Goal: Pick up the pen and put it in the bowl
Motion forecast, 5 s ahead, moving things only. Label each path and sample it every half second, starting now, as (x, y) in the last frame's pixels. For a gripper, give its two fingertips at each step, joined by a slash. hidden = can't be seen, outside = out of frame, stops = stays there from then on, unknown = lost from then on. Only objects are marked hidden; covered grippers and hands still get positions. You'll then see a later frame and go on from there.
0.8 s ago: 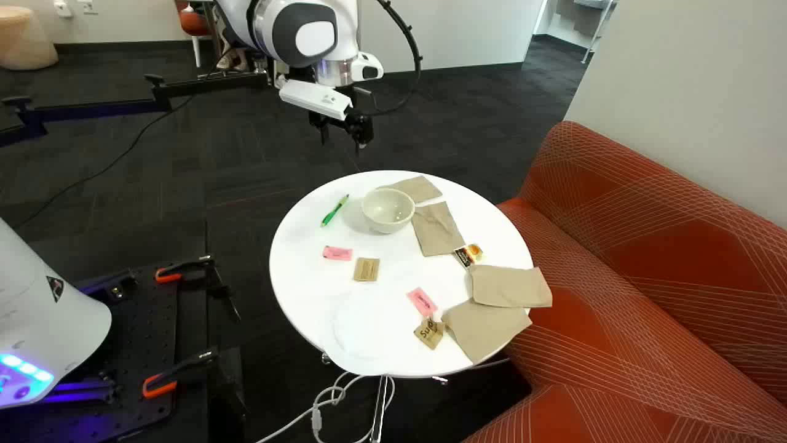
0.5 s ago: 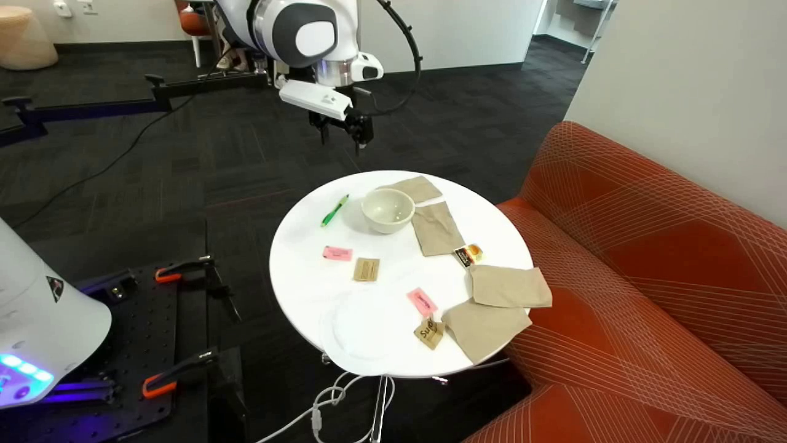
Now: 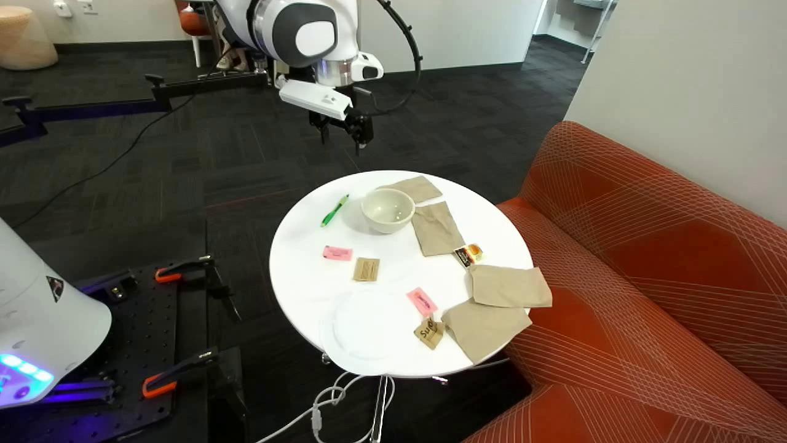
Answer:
green pen: (334, 209) (334, 209) (334, 209) (334, 209) (334, 209) (334, 209) (334, 209) (333, 210) (336, 200) (353, 179) (380, 172)
gripper: (360, 153)/(329, 142) (358, 160)/(327, 149) (350, 172)/(320, 161) (348, 185)/(318, 174) (346, 198)/(318, 186) (351, 203)/(322, 191) (351, 205)/(331, 196) (347, 202)/(342, 200) (348, 194)/(344, 193) (366, 165)/(362, 164) (399, 157)/(395, 156)

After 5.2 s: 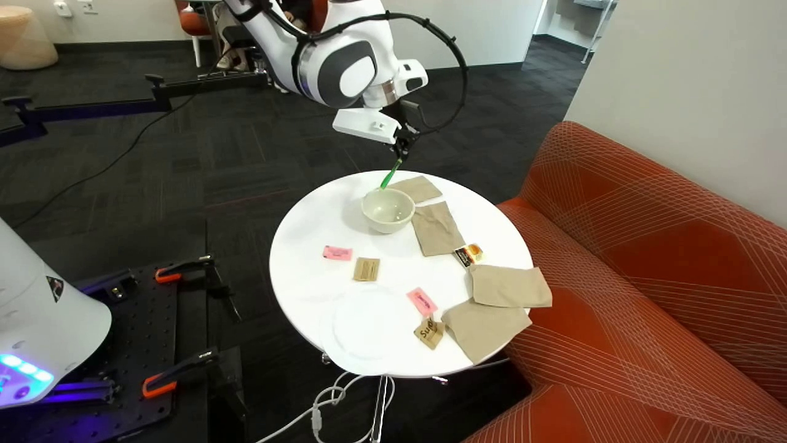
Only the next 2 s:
green pen: (391, 174) (393, 179) (390, 185) (387, 196) (390, 201)
gripper: (406, 157)/(402, 156) (408, 161)/(404, 160) (405, 169)/(401, 168) (402, 178)/(387, 174) (406, 180)/(377, 172)

